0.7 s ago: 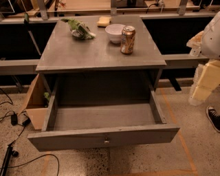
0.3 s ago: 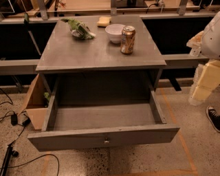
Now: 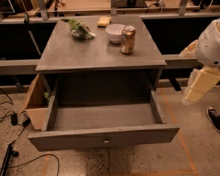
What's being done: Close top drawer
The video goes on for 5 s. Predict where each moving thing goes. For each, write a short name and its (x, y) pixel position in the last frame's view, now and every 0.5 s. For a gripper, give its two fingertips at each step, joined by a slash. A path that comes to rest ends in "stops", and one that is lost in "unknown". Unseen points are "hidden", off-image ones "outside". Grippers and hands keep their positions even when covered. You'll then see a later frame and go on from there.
gray wooden top drawer: (104, 109) (104, 109) (104, 109) (104, 109) (104, 109) (104, 108) (104, 104) (103, 97) (103, 89) (102, 85) (102, 80)
robot gripper with yellow fingers: (180, 56)/(186, 103) (169, 94)/(170, 113) (161, 120)/(161, 127) (155, 135)/(154, 139) (147, 139)/(147, 143) (143, 134)/(142, 139) (137, 129)/(137, 132) (134, 117)/(134, 120) (132, 105)/(131, 108) (131, 99)/(130, 102) (128, 95)/(128, 98)

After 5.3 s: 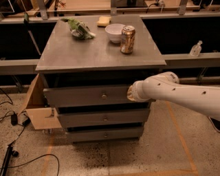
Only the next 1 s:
robot gripper with yellow fingers: (128, 93)/(128, 97) (134, 91)/(133, 95) (141, 85)/(141, 89)

